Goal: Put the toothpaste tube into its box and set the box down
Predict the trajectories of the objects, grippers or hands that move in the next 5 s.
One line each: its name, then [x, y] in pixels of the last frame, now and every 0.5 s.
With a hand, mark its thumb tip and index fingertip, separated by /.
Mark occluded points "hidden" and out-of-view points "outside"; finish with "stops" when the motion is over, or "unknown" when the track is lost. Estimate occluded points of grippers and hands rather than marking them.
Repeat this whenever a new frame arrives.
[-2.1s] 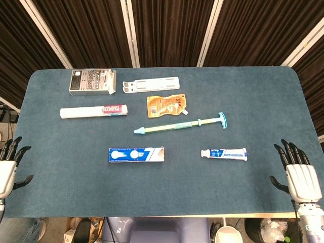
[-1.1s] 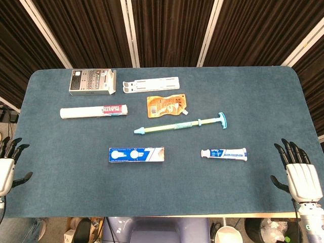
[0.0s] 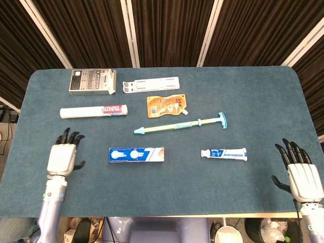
blue and white toothpaste box: [137, 155] [137, 155] [137, 155] [137, 155] [137, 155] [137, 156] [139, 153] [141, 152] [123, 138] [108, 129] [108, 129]
left robot hand: [84, 161]/[84, 136] [101, 164]/[101, 140] [112, 166]/[113, 141] [117, 165]/[119, 141] [128, 165]/[130, 145] [129, 164]/[131, 146] [131, 160]/[133, 144] [132, 158]/[135, 142] [115, 147]/[114, 131] [101, 140]/[99, 123] [101, 139]/[99, 122]
right robot hand: [272, 176]/[276, 144] [273, 176]/[277, 144] [274, 176]/[277, 144] [276, 175]/[279, 144] [279, 174]/[282, 145] [282, 176]/[285, 147] [283, 177]/[286, 148] [281, 176]/[283, 148] [266, 174]/[264, 146] [247, 170]/[242, 146] [238, 167]/[233, 145]

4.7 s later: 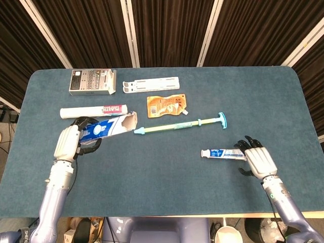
blue and white toothpaste box: [107, 129] [109, 129] [110, 129] [108, 129] [107, 128] [107, 130] [111, 135] [109, 140] [105, 139] [121, 141] [133, 142]
toothpaste tube: [224, 154] [224, 154] [224, 154] [224, 154] [224, 154] [225, 153] [231, 147] [239, 131] [229, 127] [206, 135] [194, 140]
left robot hand: [100, 139]/[98, 122] [102, 139]/[100, 122] [103, 139]/[101, 122] [101, 140]/[99, 122] [100, 139]/[98, 122] [100, 141]/[98, 124] [104, 147]/[103, 129] [103, 151]/[102, 135] [99, 149]/[98, 133] [114, 151]/[114, 135] [125, 152]/[126, 135]
right robot hand: [239, 169]/[234, 145] [237, 166]/[232, 145] [234, 164]/[230, 145] [233, 163]/[230, 145] [233, 162]/[232, 148] [235, 160]/[234, 149] [240, 155]/[241, 144] [249, 140]/[251, 128] [240, 136]/[241, 123] [219, 144]/[217, 130] [208, 149]/[206, 135]

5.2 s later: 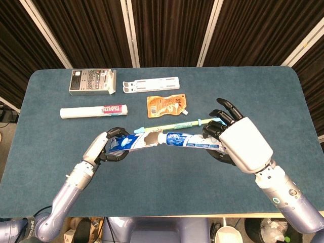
blue and white toothpaste box: [135, 142] [139, 143] [142, 144] [144, 146] [142, 145] [145, 146] [149, 148] [156, 151] [159, 151] [159, 148] [131, 139]
toothpaste tube: [193, 141] [188, 143] [187, 145] [184, 148] [188, 146] [182, 149] [177, 153] [172, 153] [168, 151] [167, 146] [133, 134]
left robot hand: [127, 151]/[128, 135] [132, 153]/[133, 136] [135, 153]/[136, 136] [136, 155]/[139, 137] [133, 153]/[135, 137] [135, 154]/[137, 137] [139, 156]/[143, 138] [149, 160]/[152, 142] [152, 161]/[153, 141] [152, 160]/[152, 139] [129, 152]/[123, 131]
right robot hand: [207, 149]/[205, 136] [203, 152]/[200, 138] [201, 154]/[199, 140] [200, 156]/[197, 143] [204, 154]/[200, 141] [200, 158]/[191, 143] [191, 161]/[182, 146] [185, 160]/[175, 146] [184, 155]/[170, 138] [189, 144]/[169, 120] [246, 122]/[243, 84]

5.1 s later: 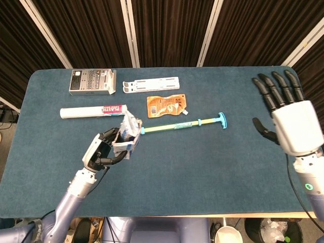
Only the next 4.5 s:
blue and white toothpaste box: [127, 138] [112, 145] [118, 141] [127, 139] [130, 147] [139, 152] [133, 154] stops
toothpaste tube: [128, 132] [106, 134] hidden hidden hidden hidden hidden hidden hidden hidden
left robot hand: [126, 151]/[119, 130] [116, 156]/[128, 137] [116, 156]/[115, 138] [120, 152]/[116, 133] [122, 157]/[121, 141] [131, 161]/[131, 145] [126, 161]/[129, 145] [109, 161]/[114, 139] [43, 150]/[42, 129] outside
right robot hand: [255, 119]/[254, 79] [259, 126]/[260, 88] [257, 126]/[257, 91] [259, 131]/[259, 97] [257, 137]/[257, 105] [258, 140]/[258, 110] [262, 145]/[264, 116] [263, 150]/[265, 122] [289, 153]/[292, 126] [302, 155]/[306, 129]

